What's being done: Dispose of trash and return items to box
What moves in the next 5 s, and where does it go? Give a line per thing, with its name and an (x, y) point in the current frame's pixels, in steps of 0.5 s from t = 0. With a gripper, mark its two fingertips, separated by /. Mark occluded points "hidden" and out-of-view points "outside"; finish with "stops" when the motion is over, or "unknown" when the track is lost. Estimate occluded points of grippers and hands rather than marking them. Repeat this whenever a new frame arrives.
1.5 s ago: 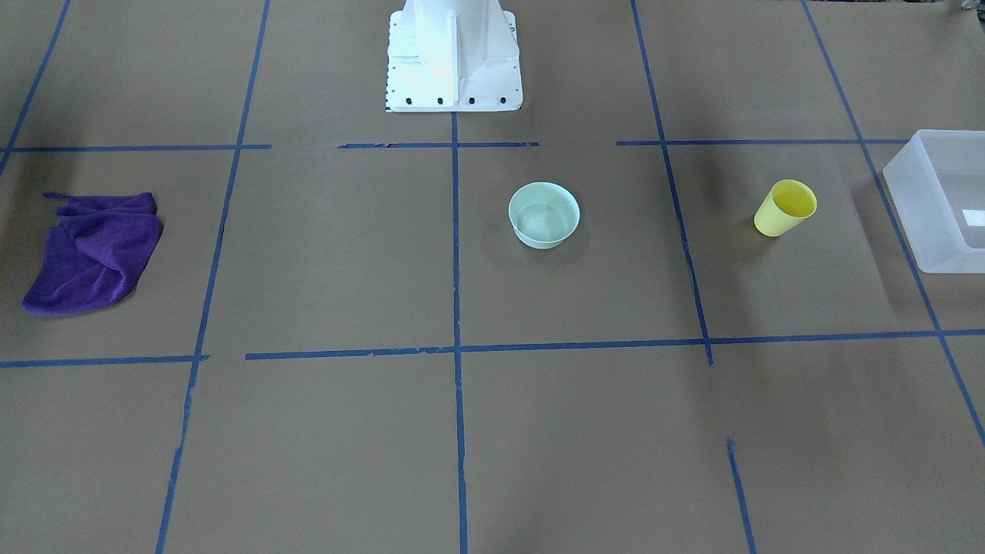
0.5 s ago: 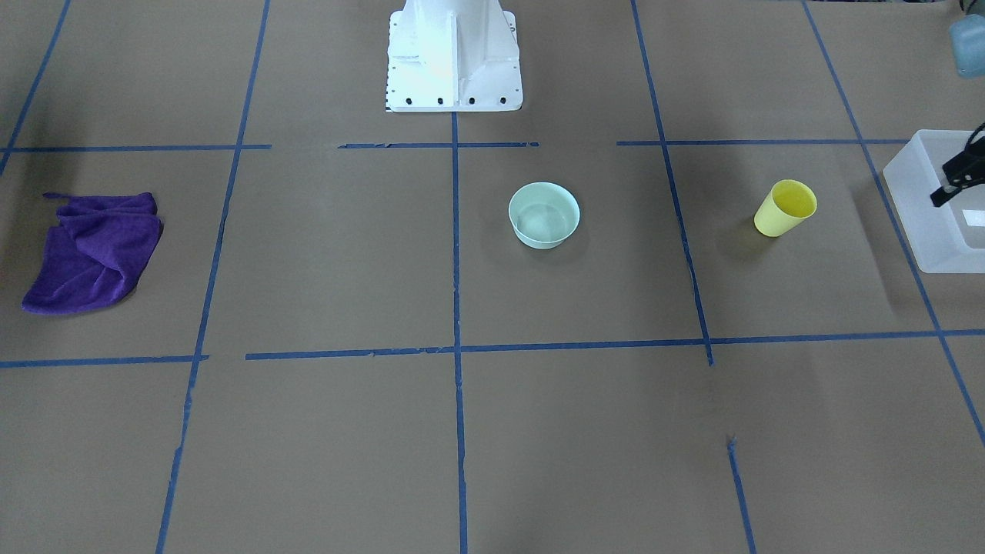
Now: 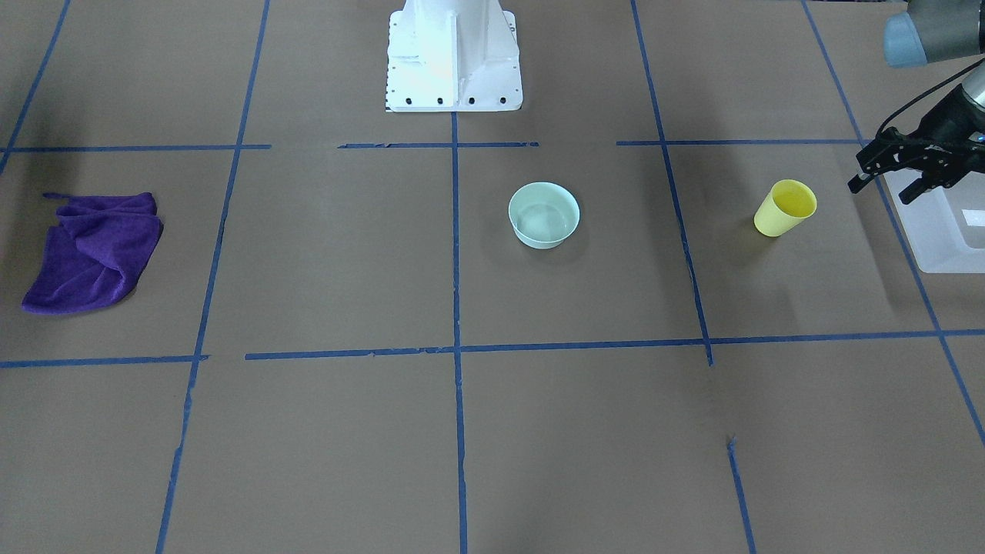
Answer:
yellow cup: (785, 208) (785, 208) (785, 208) (785, 208) (785, 201) (784, 187) (820, 186) (866, 188) (910, 189) (938, 189) (965, 188)
robot's left gripper: (891, 201)/(843, 190) (867, 204)/(819, 197) (849, 205)/(803, 198) (835, 214)/(790, 206) (811, 216)/(790, 212) (799, 199)/(797, 199) (843, 189)/(842, 189) (911, 199)/(909, 198) (974, 196)/(972, 196) outside outside
robot's right gripper: outside outside outside outside outside outside outside (36, 233)/outside (98, 248)/(40, 264) (119, 256)/(66, 275) (124, 255)/(71, 274)

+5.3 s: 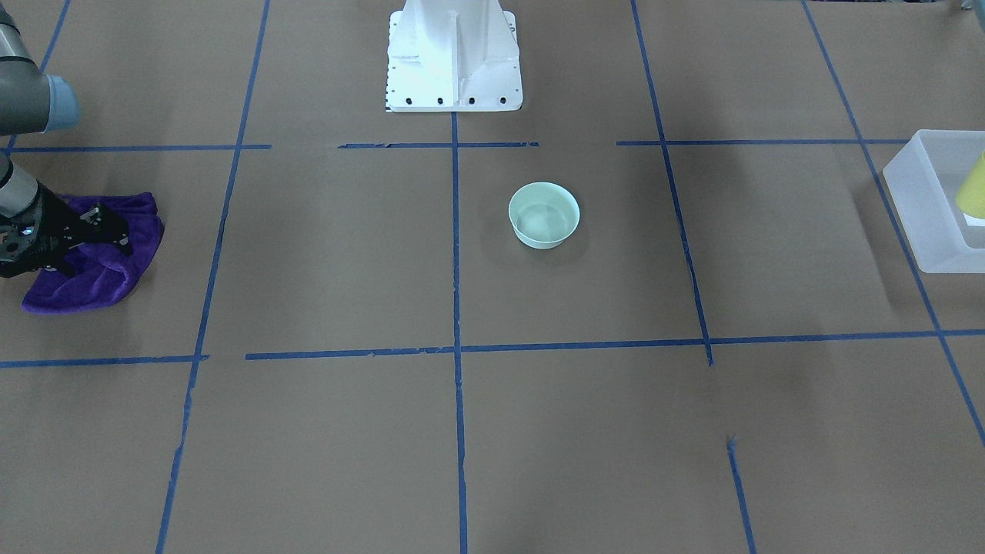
yellow cup: (983, 188) hidden hidden hidden (983, 183) (976, 179) (969, 180) (965, 188) stops
purple cloth: (95, 252) (99, 251) (89, 246) (53, 232) (18, 219) hidden hidden hidden hidden hidden hidden
robot's left gripper: outside outside outside outside outside outside outside/(982, 183) outside/(975, 190) outside outside (940, 201)/(877, 191)
robot's right gripper: (132, 252)/(80, 272) (136, 253)/(100, 268) (126, 249)/(120, 252) (94, 219)/(87, 221) outside outside outside outside outside outside outside

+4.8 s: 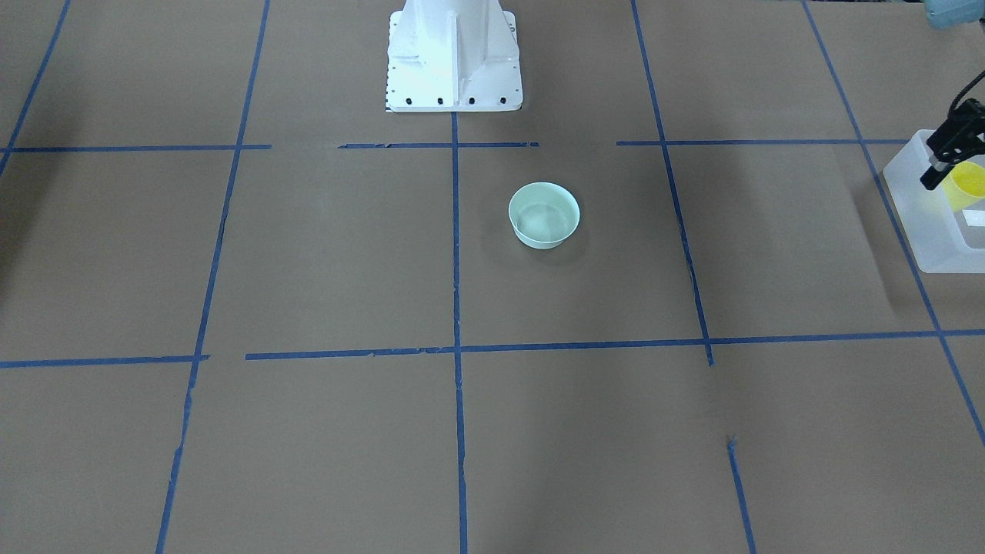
mint green bowl: (543, 215) (543, 215) (543, 215) (543, 215) (543, 215) (543, 215) (543, 215) (542, 212) (540, 204) (573, 209) (628, 223)
robot's left gripper: outside/(925, 190) (879, 200)/(822, 190) (776, 190)/(723, 181) (691, 187)/(641, 185) (655, 193)/(606, 197) (611, 196)/(564, 201) (600, 200)/(554, 206) (591, 207)/(558, 212) (566, 206)/(565, 206) (602, 209)/(600, 209) (671, 229)/(669, 229)

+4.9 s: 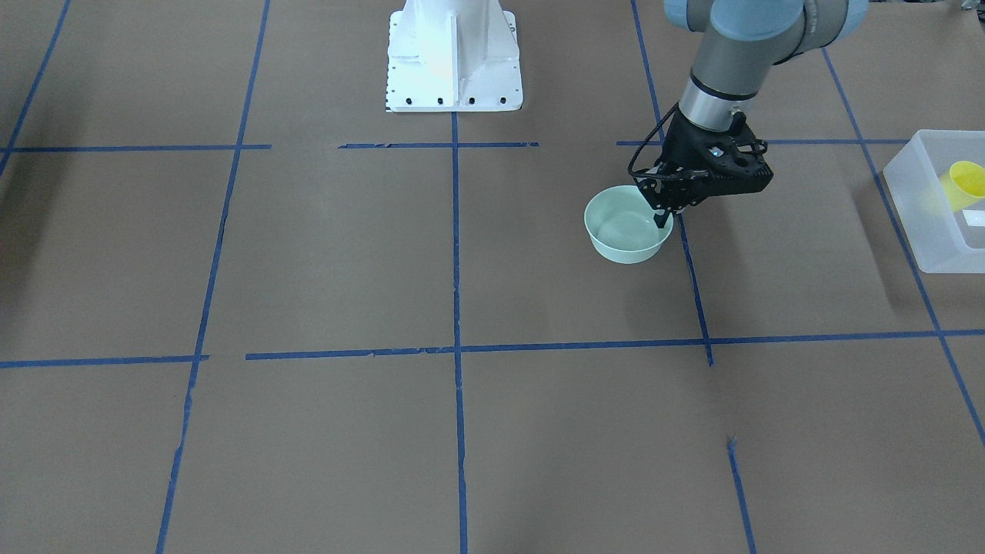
robot's left gripper: (658, 226)/(656, 226) (784, 245)/(782, 245) (975, 267)/(972, 267) outside outside outside outside outside outside outside outside

